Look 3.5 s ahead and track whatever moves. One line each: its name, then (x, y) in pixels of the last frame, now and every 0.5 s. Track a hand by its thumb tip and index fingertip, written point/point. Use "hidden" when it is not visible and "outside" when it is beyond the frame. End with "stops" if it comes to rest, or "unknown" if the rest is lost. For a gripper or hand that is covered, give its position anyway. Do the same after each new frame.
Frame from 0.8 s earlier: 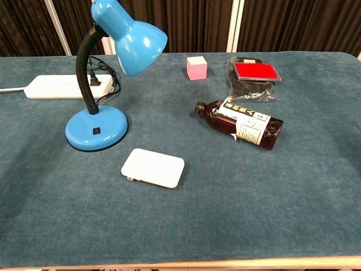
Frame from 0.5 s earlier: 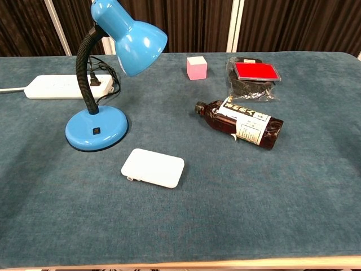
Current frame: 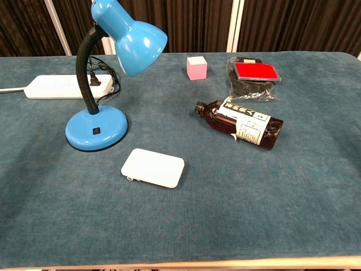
left robot hand: outside (3, 133)/(32, 88) (52, 146)/(79, 110) (70, 159)/(98, 127) (74, 163)/(100, 130) (74, 166)/(100, 131) (54, 153)/(79, 101) (35, 138)/(59, 71)

